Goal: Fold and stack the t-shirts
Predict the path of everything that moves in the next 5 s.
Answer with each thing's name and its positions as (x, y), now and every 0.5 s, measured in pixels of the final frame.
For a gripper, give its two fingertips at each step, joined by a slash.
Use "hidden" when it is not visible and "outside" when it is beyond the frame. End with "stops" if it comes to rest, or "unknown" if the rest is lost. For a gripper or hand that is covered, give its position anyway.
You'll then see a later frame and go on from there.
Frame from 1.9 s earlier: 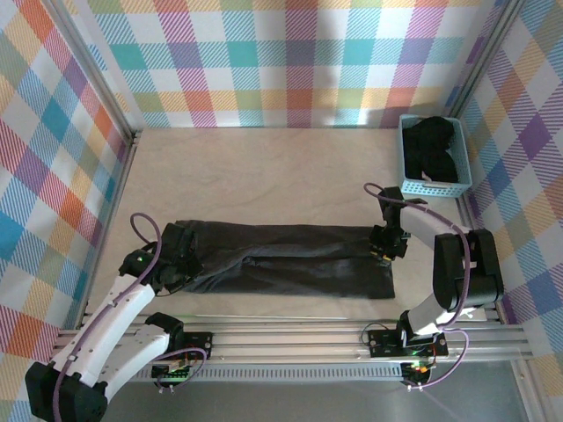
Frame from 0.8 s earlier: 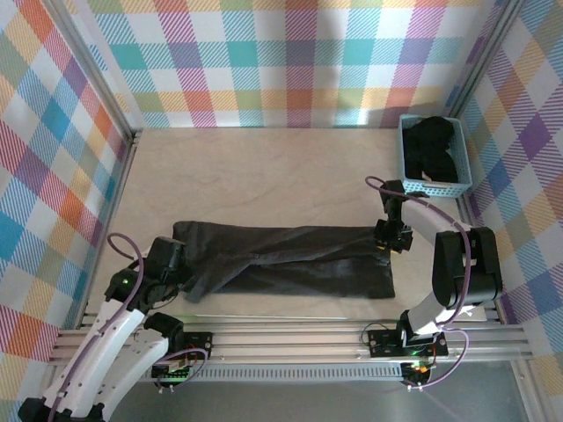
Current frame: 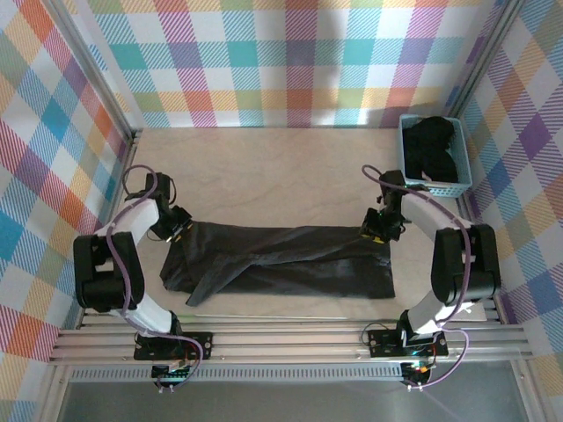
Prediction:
dark grey t-shirt: (276, 260) (270, 251) (262, 241) stops
robot's left gripper: (179, 235)/(186, 228) (178, 218)/(178, 218) (169, 197)/(179, 188) (206, 229)/(216, 222) (214, 236)/(217, 234) (220, 261)/(221, 260) (213, 260)/(225, 252) (220, 259)/(224, 255) (226, 257)/(226, 257) (234, 266)/(236, 264) (182, 241)/(188, 234)
robot's right gripper: (366, 235)/(373, 238) (360, 223)/(367, 225) (345, 191)/(360, 195) (336, 203)/(351, 208) (336, 202)/(350, 207) (335, 201)/(349, 206) (335, 203)/(349, 208) (335, 203)/(348, 208) (334, 203)/(348, 208) (334, 204)/(348, 209) (331, 213)/(344, 220)

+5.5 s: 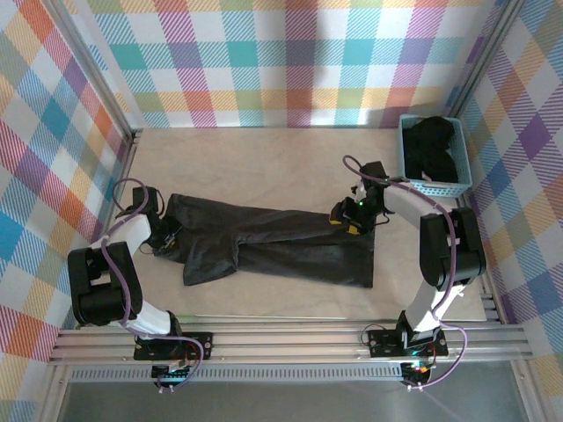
dark grey t-shirt: (261, 243) (261, 243) (262, 242) (262, 240) (262, 239) (261, 239) (262, 239) (278, 226) (296, 216) stops
robot's left gripper: (172, 241)/(179, 233) (178, 236)/(179, 235) (172, 218)/(172, 218) (169, 207)/(169, 207) (168, 204)/(168, 204) (158, 209)/(166, 204) (200, 237)/(203, 234) (225, 195)/(227, 193) (286, 159)/(289, 157) (271, 163)/(279, 157) (238, 290)/(253, 286)
robot's right gripper: (332, 222)/(345, 229) (333, 222)/(346, 229) (336, 230)/(349, 236) (338, 231)/(351, 237) (337, 233)/(350, 239) (339, 228)/(352, 234) (339, 219)/(351, 222) (342, 247)/(356, 251) (304, 267)/(317, 272) (298, 244)/(314, 254) (322, 260)/(338, 264)

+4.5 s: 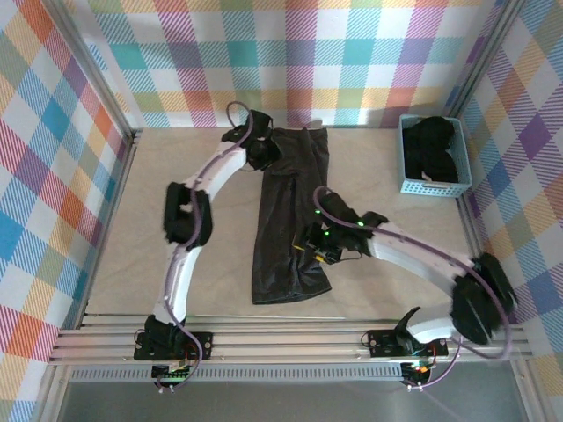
dark grey t-shirt: (291, 218) (292, 218) (292, 218) (293, 217) (293, 219) (294, 209) (294, 199) (295, 192) (295, 190) stops
robot's left gripper: (272, 162)/(279, 157) (239, 289)/(253, 284) (252, 297)/(263, 293) (265, 292)/(266, 291) (261, 293)/(261, 293) (256, 297)/(256, 297) (269, 246)/(269, 246) (267, 205)/(267, 205) (267, 192)/(268, 192) (250, 202)/(266, 191) (249, 240)/(261, 228)
robot's right gripper: (298, 245)/(313, 254) (322, 259)/(338, 263) (317, 275)/(333, 278) (320, 286)/(325, 286) (326, 293)/(327, 293) (327, 294)/(327, 294) (319, 243)/(319, 243) (323, 208)/(323, 208) (324, 199)/(324, 199) (329, 188)/(339, 199) (324, 235)/(336, 245)

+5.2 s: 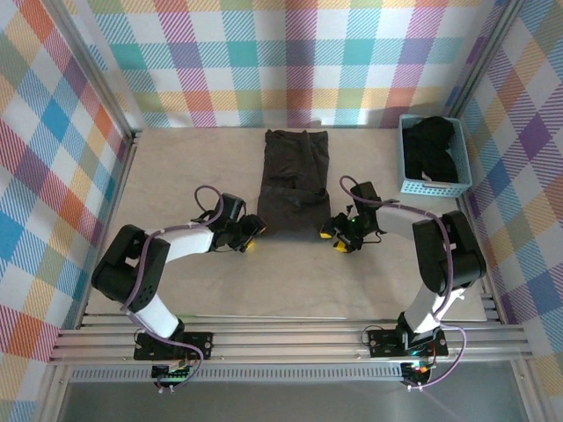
dark grey t-shirt: (295, 187) (295, 184) (293, 176) (286, 205) (285, 218) (283, 231) (283, 229) (279, 204) (281, 191) (280, 191) (275, 187)
robot's left gripper: (253, 240)/(263, 228) (265, 226)/(265, 225) (260, 184)/(260, 184) (261, 257)/(261, 256) (242, 287)/(251, 276) (245, 293)/(255, 283) (257, 275)/(257, 274) (250, 211)/(250, 211) (242, 175)/(246, 166) (282, 218)/(291, 202) (299, 212)/(301, 193)
robot's right gripper: (323, 236)/(333, 245) (322, 232)/(324, 234) (326, 183)/(326, 183) (318, 255)/(319, 255) (321, 273)/(333, 281) (317, 278)/(322, 283) (315, 271)/(316, 272) (307, 210)/(308, 211) (302, 154)/(307, 166) (319, 169)/(333, 187) (319, 184)/(333, 200)

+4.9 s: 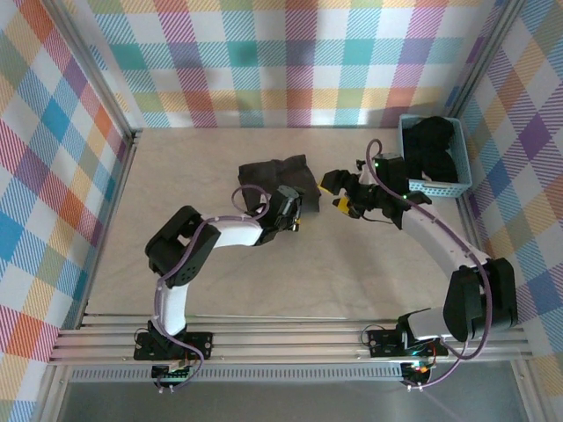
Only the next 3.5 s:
dark grey t-shirt: (280, 191) (254, 174) (230, 167) (206, 160) (182, 153) stops
robot's left gripper: (297, 215)/(300, 195) (275, 190)/(275, 188) (208, 169)/(208, 167) (184, 184)/(195, 161) (152, 196)/(178, 174) (153, 234)/(184, 222) (167, 216)/(196, 209) (170, 211)/(199, 205)
robot's right gripper: (319, 185)/(333, 202) (320, 187)/(332, 203) (319, 186)/(332, 202) (319, 183)/(335, 200) (372, 192)/(401, 198) (380, 220)/(411, 225) (379, 205)/(408, 209) (375, 200)/(404, 201)

